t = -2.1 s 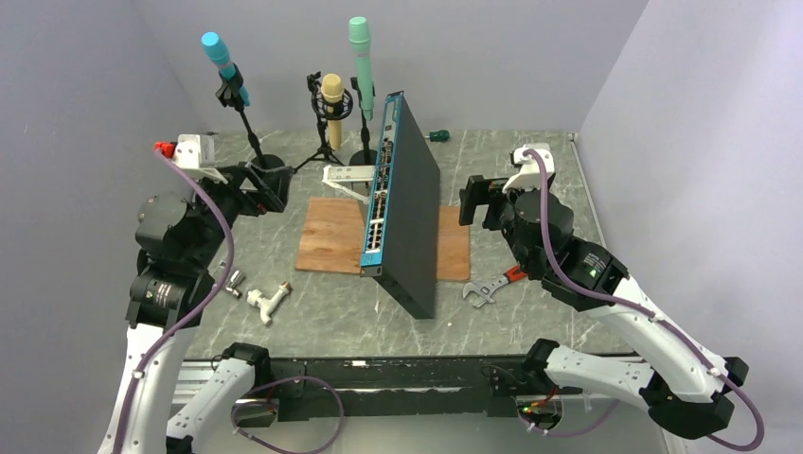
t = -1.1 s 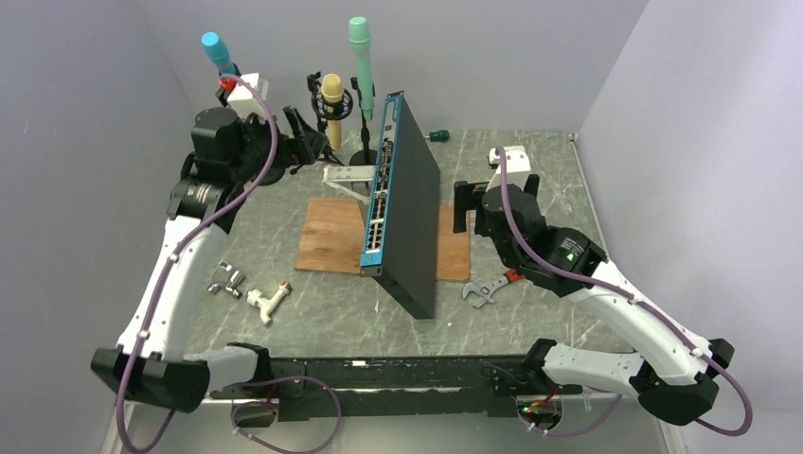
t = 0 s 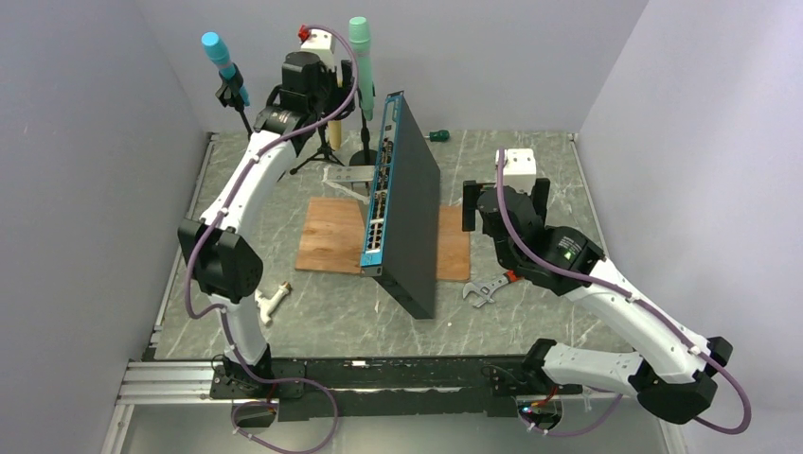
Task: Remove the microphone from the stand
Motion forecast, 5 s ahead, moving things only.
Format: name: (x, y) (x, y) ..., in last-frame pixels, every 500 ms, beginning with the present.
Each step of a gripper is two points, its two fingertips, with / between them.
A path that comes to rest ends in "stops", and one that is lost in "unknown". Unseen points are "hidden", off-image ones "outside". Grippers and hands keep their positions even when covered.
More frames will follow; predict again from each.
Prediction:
cream yellow microphone: (334, 110) (334, 110) (331, 102) (320, 111) (317, 126) (315, 130) (316, 130) (314, 123) (299, 75) (292, 88) (353, 154)
black tripod stand with shock mount: (325, 127) (325, 127) (323, 127) (311, 135) (310, 146) stops
robot's left gripper: (316, 88)/(350, 91) (325, 94)/(344, 96) (321, 77)/(342, 80) (309, 93)/(330, 97) (306, 109)/(327, 111) (295, 101)/(335, 103) (301, 103)/(334, 104) (307, 99)/(327, 101) (290, 48)/(314, 49) (222, 59)/(249, 60) (346, 126)/(355, 139)
robot's right gripper: (475, 202)/(521, 201) (475, 205)/(521, 202) (469, 206)/(514, 202) (464, 207)/(508, 202) (459, 208)/(504, 201) (458, 208)/(502, 201) (454, 210)/(498, 203) (454, 211)/(497, 203) (452, 208)/(496, 202) (453, 191)/(498, 187) (406, 220)/(437, 192)

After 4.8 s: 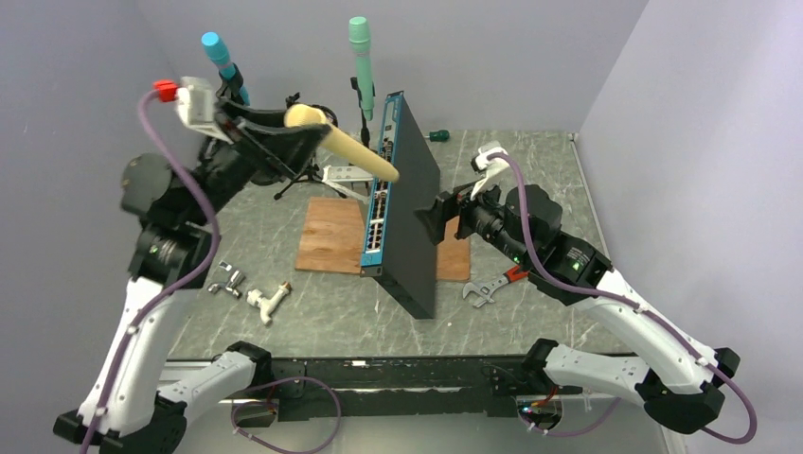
cream yellow microphone: (341, 142) (380, 181) (392, 199) (423, 185) (501, 191) (525, 197) (508, 179) stops
robot's left gripper: (312, 110)/(326, 121) (372, 153)/(372, 166) (374, 162)/(372, 173) (351, 141)/(366, 167) (300, 138)/(336, 148) (290, 141)/(328, 147) (290, 143)/(328, 148) (285, 145)/(324, 149) (282, 144)/(322, 149) (273, 139)/(316, 144) (283, 144)/(323, 146)
robot's right gripper: (416, 209)/(453, 189) (393, 224)/(414, 187) (383, 209)/(387, 201) (422, 178)/(433, 171) (529, 177)/(541, 180) (520, 195)/(529, 200) (498, 178)/(506, 183) (481, 172)/(500, 184) (477, 173)/(504, 189) (486, 181)/(517, 194) (491, 187)/(523, 198)

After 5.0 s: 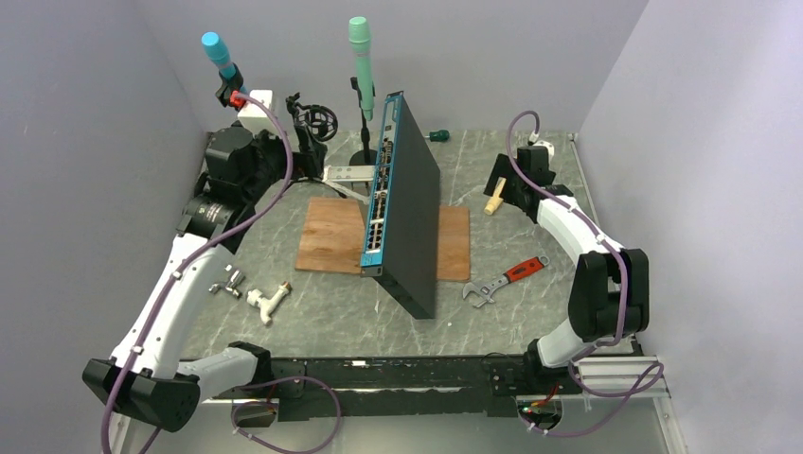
black tripod stand with shock mount: (309, 148) (309, 148) (309, 148) (311, 145) (311, 143) (304, 142) (291, 140) (272, 170) (282, 207) (301, 233) (310, 238)
robot's left gripper: (283, 144)/(323, 146) (276, 134)/(301, 117) (290, 123)/(303, 99) (296, 112)/(304, 96) (308, 121)/(315, 99) (308, 108)/(312, 94) (297, 95)/(298, 91) (282, 118)/(284, 115) (302, 179)/(303, 178) (322, 203)/(323, 202) (317, 208)/(324, 200)
robot's right gripper: (491, 188)/(523, 199) (491, 179)/(524, 190) (497, 180)/(530, 192) (496, 179)/(529, 191) (496, 179)/(528, 191) (496, 179)/(528, 191) (497, 178)/(529, 191) (495, 180)/(527, 192) (454, 185)/(490, 184) (467, 176)/(507, 173) (460, 182)/(498, 178)

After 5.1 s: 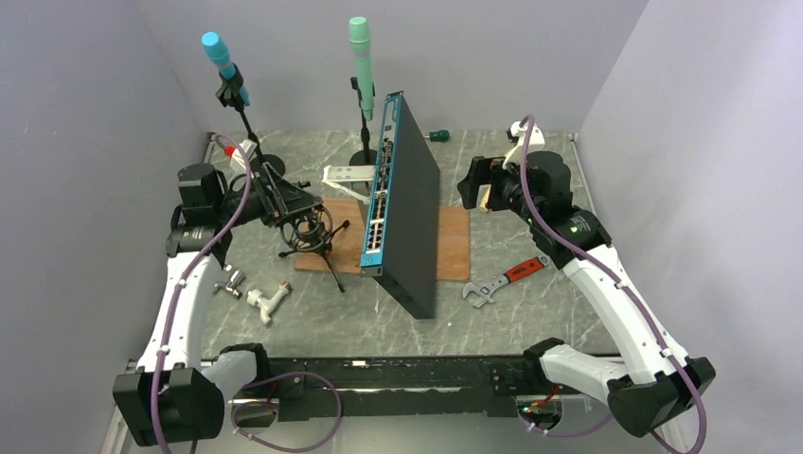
black tripod stand with shock mount: (312, 238) (308, 239) (307, 240) (308, 240) (309, 240) (308, 241) (307, 234) (292, 219) (284, 233) (285, 244) (286, 243)
robot's left gripper: (311, 209)/(321, 200) (269, 201)/(298, 200) (208, 224)/(245, 205) (265, 242)/(291, 231) (290, 226)/(315, 229) (299, 212)/(322, 220) (307, 202)/(309, 203) (295, 173)/(299, 175) (303, 194)/(305, 197) (308, 207)/(311, 209) (310, 205)/(312, 207)
robot's right gripper: (460, 184)/(498, 180) (458, 192)/(495, 186) (457, 193)/(494, 187) (458, 196)/(496, 190) (457, 198)/(494, 191) (459, 197)/(496, 189) (459, 198)/(496, 190) (439, 192)/(470, 180) (338, 212)/(350, 194) (299, 232)/(306, 222) (301, 239)/(304, 234)

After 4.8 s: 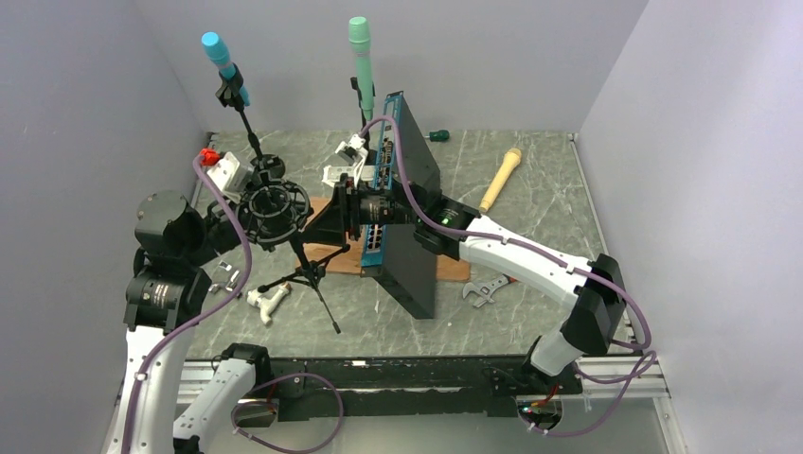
black tripod stand with shock mount: (286, 243) (286, 242) (271, 236) (269, 232) (265, 243) (261, 237) (261, 231) stops
robot's left gripper: (310, 205)/(312, 207) (310, 205)/(313, 207) (299, 198)/(301, 200) (290, 192)/(293, 194) (287, 199)/(290, 200) (265, 194)/(269, 195) (261, 185)/(265, 185) (266, 186)/(270, 186) (267, 187)/(271, 188) (269, 195)/(272, 195) (267, 194)/(270, 194)
robot's right gripper: (299, 237)/(304, 229) (303, 239)/(304, 238) (281, 244)/(282, 238) (274, 237)/(274, 232) (285, 260)/(301, 217) (289, 226)/(312, 206) (266, 241)/(284, 231) (266, 230)/(270, 227) (263, 241)/(273, 233) (265, 248)/(269, 239) (271, 256)/(282, 218)

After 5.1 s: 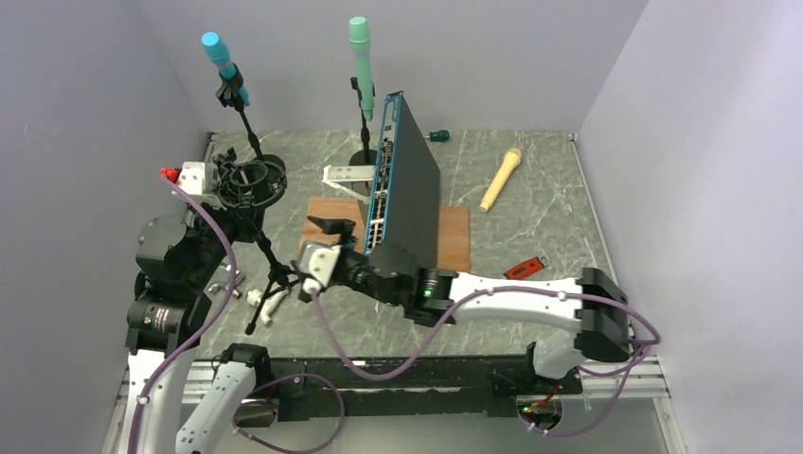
black tripod stand with shock mount: (261, 229) (257, 220) (234, 193) (228, 188) (227, 191) (233, 204) stops
blue microphone: (225, 69) (225, 69) (225, 69) (225, 69) (225, 69) (225, 69) (225, 69) (225, 69) (225, 69) (234, 64) (253, 58)
black round-base microphone stand: (252, 133) (252, 133) (252, 133) (252, 133) (252, 133) (252, 133) (252, 133) (252, 133) (252, 133) (260, 130) (272, 124)
robot's left gripper: (262, 194)/(266, 194) (234, 188)/(237, 187) (202, 171)/(205, 170) (187, 175)/(220, 159) (196, 209)/(226, 185) (204, 218)/(235, 194) (186, 161)/(224, 142) (189, 89)/(229, 78) (199, 58)/(235, 52) (216, 46)/(235, 44) (238, 36)/(260, 36)
robot's right gripper: (290, 260)/(305, 219) (402, 221)/(438, 184) (431, 228)/(468, 198) (427, 232)/(463, 202) (430, 233)/(466, 203) (430, 234)/(466, 203) (427, 234)/(462, 204) (425, 235)/(461, 205) (423, 233)/(459, 204) stops

